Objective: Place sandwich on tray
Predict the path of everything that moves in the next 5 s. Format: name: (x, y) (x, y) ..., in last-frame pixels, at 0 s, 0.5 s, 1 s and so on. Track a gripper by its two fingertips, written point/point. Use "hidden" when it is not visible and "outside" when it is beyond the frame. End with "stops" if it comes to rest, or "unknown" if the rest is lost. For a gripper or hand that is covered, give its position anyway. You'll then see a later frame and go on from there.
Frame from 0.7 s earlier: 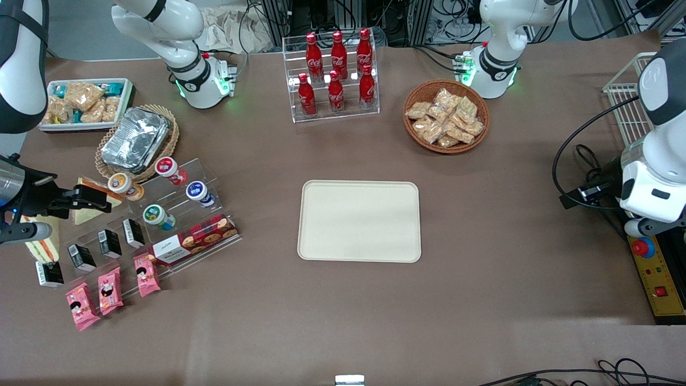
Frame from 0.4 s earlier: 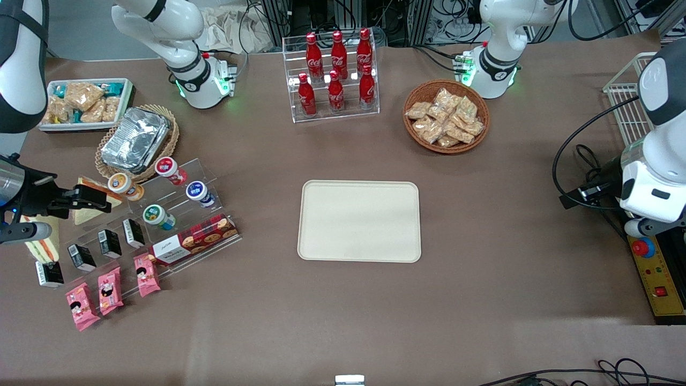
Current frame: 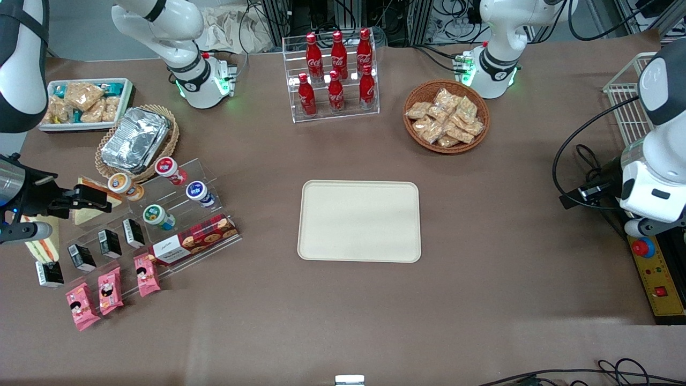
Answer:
gripper: (70, 214)/(109, 208) (68, 214)/(107, 209) (56, 203)/(96, 200) (12, 197)/(52, 191) outside/(12, 189) outside/(30, 204) (6, 233)/(39, 216) (6, 236)/(40, 219) (15, 235)/(46, 218) (32, 233)/(55, 219) (36, 231)/(48, 223)

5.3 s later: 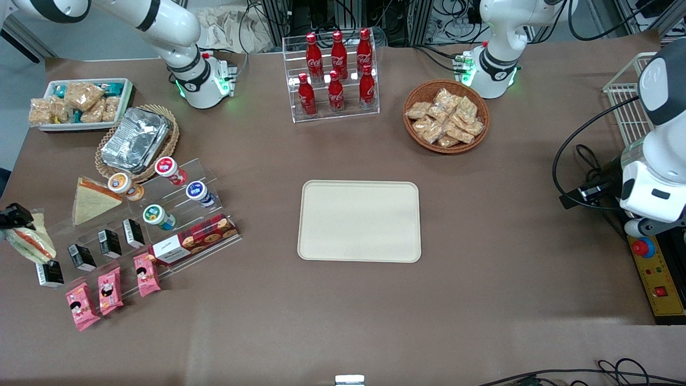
wrapped triangular sandwich: (30, 239) (70, 240) (209, 230) (324, 221) (342, 224) (342, 232) (340, 238) stops
gripper: (24, 233)/(34, 227) (63, 234)/(73, 225) (211, 221)/(219, 211) (306, 221)/(310, 212) (333, 226)/(335, 217) (332, 237)/(333, 228) (329, 243)/(331, 230) (328, 252)/(334, 225) (267, 264)/(286, 236) (189, 248)/(221, 223) (127, 231)/(167, 214)

